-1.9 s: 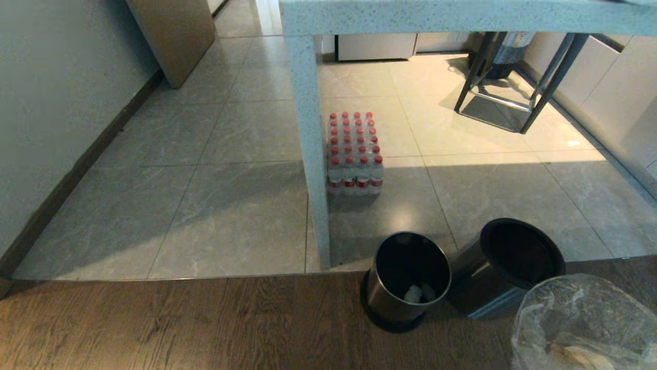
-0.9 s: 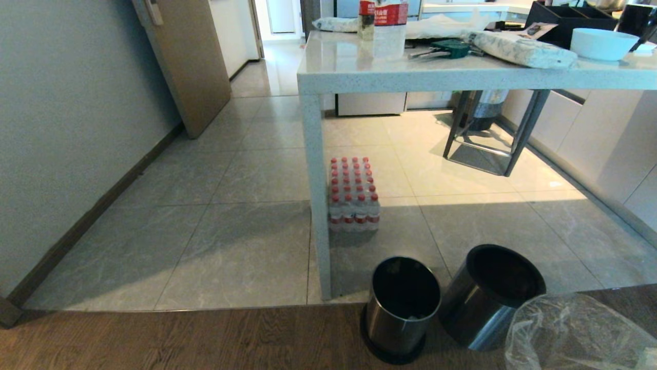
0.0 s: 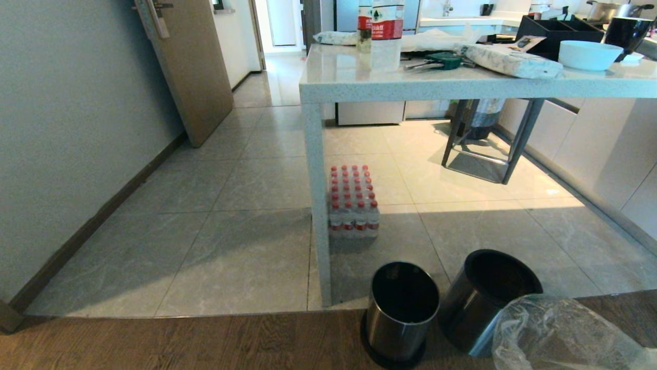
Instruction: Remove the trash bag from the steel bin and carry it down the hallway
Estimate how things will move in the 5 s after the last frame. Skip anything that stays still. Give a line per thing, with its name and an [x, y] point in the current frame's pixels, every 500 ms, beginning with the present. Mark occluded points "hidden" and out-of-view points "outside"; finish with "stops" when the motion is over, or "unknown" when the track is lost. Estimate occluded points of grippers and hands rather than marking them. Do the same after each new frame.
clear plastic trash bag: [567, 337] [581, 338] [558, 337] [574, 337] [568, 337] [568, 337] [571, 338] [563, 338] [587, 342] stops

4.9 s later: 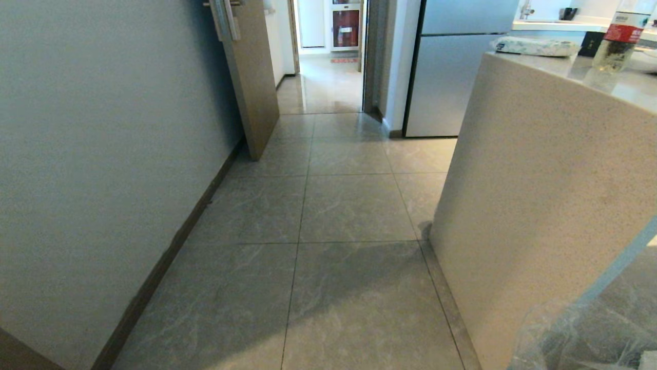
clear plastic trash bag: [583, 340] [576, 340] [568, 339] stops

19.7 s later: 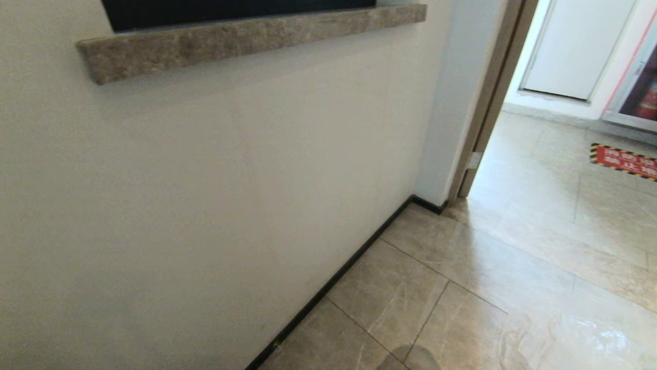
clear plastic trash bag: [569, 338] [572, 333] [565, 337] [563, 336] [561, 335] [560, 334] [566, 333] [567, 332] [568, 328] stops

